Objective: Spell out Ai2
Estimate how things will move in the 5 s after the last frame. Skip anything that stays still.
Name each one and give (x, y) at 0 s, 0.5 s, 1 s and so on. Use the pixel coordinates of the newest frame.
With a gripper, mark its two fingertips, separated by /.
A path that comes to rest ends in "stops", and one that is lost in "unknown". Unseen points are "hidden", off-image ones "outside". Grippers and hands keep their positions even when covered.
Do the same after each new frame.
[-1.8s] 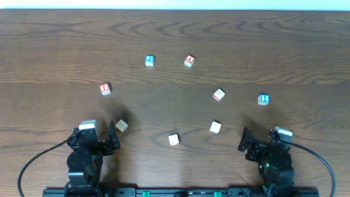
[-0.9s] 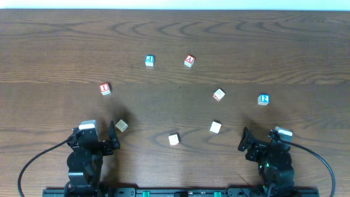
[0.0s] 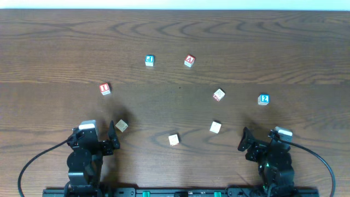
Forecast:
robot's left gripper: (83, 125)/(111, 122) (83, 125)/(111, 122) (83, 125)/(111, 122) (83, 125)/(111, 122) (84, 124)/(112, 121) (85, 118)/(112, 115) (81, 89)/(109, 85) (84, 76)/(109, 70) (94, 92)/(115, 83) (94, 89)/(115, 80) (96, 88)/(113, 80)

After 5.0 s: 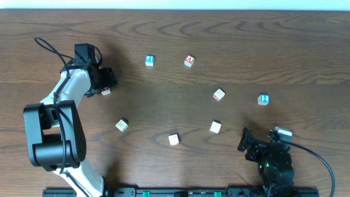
robot's left gripper: (96, 88)/(113, 80) (98, 90)/(114, 85) (98, 91)/(111, 87) (100, 91)/(110, 88) (101, 91)/(109, 88) (101, 91)/(108, 88) (102, 91)/(108, 89) (113, 80)/(119, 79) (157, 77)/(164, 78) (161, 82)/(167, 83) (168, 76)/(174, 78)

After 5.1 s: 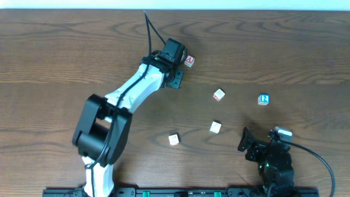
robot's left gripper: (169, 77)/(175, 79) (175, 75)/(181, 77) (177, 84)/(183, 85) (176, 86)/(182, 87) (176, 86)/(182, 86) (175, 87)/(184, 87) (174, 85)/(187, 86) (174, 83)/(189, 84) (176, 57)/(191, 60) (177, 54)/(193, 58) (178, 44)/(191, 50)

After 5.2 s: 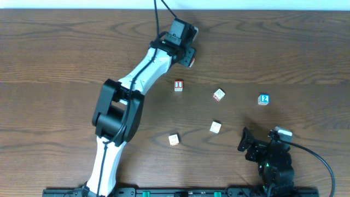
red letter A block: (189, 61) hidden hidden hidden hidden hidden hidden (171, 62) (166, 62) hidden hidden
robot's left gripper: (180, 50)/(192, 56) (186, 58)/(198, 65) (186, 58)/(198, 66) (187, 59)/(195, 64) (187, 58)/(194, 62) (188, 58)/(193, 61) (186, 48)/(191, 51) (169, 59)/(175, 61) (162, 56)/(169, 58) (162, 67)/(168, 68) (155, 85)/(162, 85)

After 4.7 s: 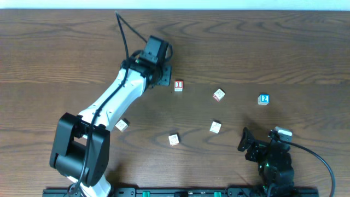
robot's left gripper: (158, 74)/(165, 74) (158, 82)/(165, 83) (158, 81)/(165, 82) (161, 85)/(167, 85) (162, 87)/(169, 86) (165, 86)/(171, 86) (166, 85)/(172, 85) (165, 85)/(173, 85) (165, 82)/(174, 81) (163, 77)/(165, 77) (160, 85)/(161, 85)

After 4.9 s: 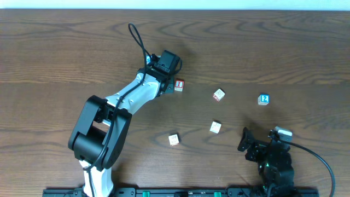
robot's left gripper: (159, 84)/(160, 84) (163, 84)/(164, 84) (166, 83)/(166, 83) (165, 83)/(166, 83) (145, 67)/(146, 67) (130, 94)/(134, 94) (63, 136)/(100, 137) (59, 130)/(93, 123) (76, 130)/(104, 123) (78, 137)/(105, 130) (79, 145)/(106, 137)

